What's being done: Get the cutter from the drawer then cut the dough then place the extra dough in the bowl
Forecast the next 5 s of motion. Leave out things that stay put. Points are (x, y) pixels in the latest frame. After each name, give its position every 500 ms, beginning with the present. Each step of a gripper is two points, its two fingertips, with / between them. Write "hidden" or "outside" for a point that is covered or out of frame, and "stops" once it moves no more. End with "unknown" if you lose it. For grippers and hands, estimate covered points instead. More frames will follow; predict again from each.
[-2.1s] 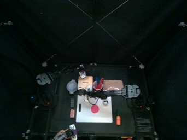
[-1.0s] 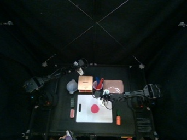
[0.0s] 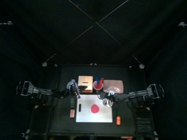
round metal cookie cutter: (105, 103) (105, 103) (105, 103) (99, 106) (96, 108) stops
left gripper: (87, 87)/(87, 86) (87, 89)/(87, 88) (86, 89)/(86, 88) (85, 88)/(85, 87) (84, 88)/(84, 88) (83, 89)/(83, 88) (83, 89)/(83, 88) (83, 89)/(83, 88) (83, 89)/(83, 88) (83, 89)/(83, 88) (84, 94)/(84, 93)
right gripper: (105, 104)/(106, 99) (104, 104)/(105, 100) (105, 103)/(105, 101) (98, 107)/(98, 105) (96, 109)/(95, 107) (95, 109)/(95, 108) (95, 109)/(95, 108) (95, 109)/(95, 108) (95, 109)/(95, 108) (95, 109)/(95, 107) (94, 110)/(94, 105)

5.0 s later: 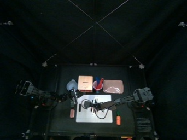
left gripper: (84, 94)/(84, 93) (87, 99)/(87, 98) (90, 103)/(90, 100) (92, 108)/(93, 103) (93, 110)/(94, 105) stops
right gripper: (94, 110)/(93, 106) (94, 108)/(94, 102) (97, 105)/(96, 99) (97, 106)/(96, 100) (97, 111)/(97, 105) (96, 111)/(96, 105) (95, 110)/(95, 105) (95, 110)/(95, 105) (96, 110)/(96, 105) (96, 110)/(96, 106) (96, 110)/(96, 107)

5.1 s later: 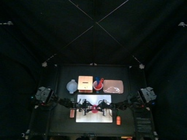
flat pink dough: (95, 109) (95, 109) (95, 109) (95, 109) (95, 109) (95, 109) (94, 109) (95, 111) (96, 112) stops
left gripper: (93, 110)/(93, 106) (93, 109)/(93, 107) (93, 109)/(93, 107) (93, 109)/(93, 107) (93, 109)/(93, 107) (93, 110)/(93, 107) (93, 110)/(93, 108) (94, 111)/(94, 109) stops

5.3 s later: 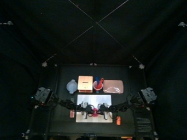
round metal cookie cutter: (95, 112) (95, 112) (94, 112) (94, 111) (95, 110) (95, 110) (96, 110) (96, 110) (96, 110) (96, 110) (97, 108)
right gripper: (96, 113)/(96, 111) (96, 113)/(96, 111) (96, 113)/(95, 111) (96, 112)/(95, 110) (96, 112)/(96, 109) (97, 112)/(96, 108) (97, 114)/(96, 108) (96, 114)/(95, 108) (96, 113)/(95, 109) (95, 112)/(95, 109) (96, 109)/(96, 107)

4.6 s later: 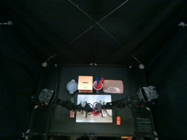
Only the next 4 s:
round metal cookie cutter: (96, 110) (98, 108) (100, 106) (99, 107) (97, 109) stops
right gripper: (95, 111)/(95, 110) (97, 108)/(97, 107) (99, 106)/(99, 105) (97, 108)/(97, 106) (96, 109)/(96, 108) stops

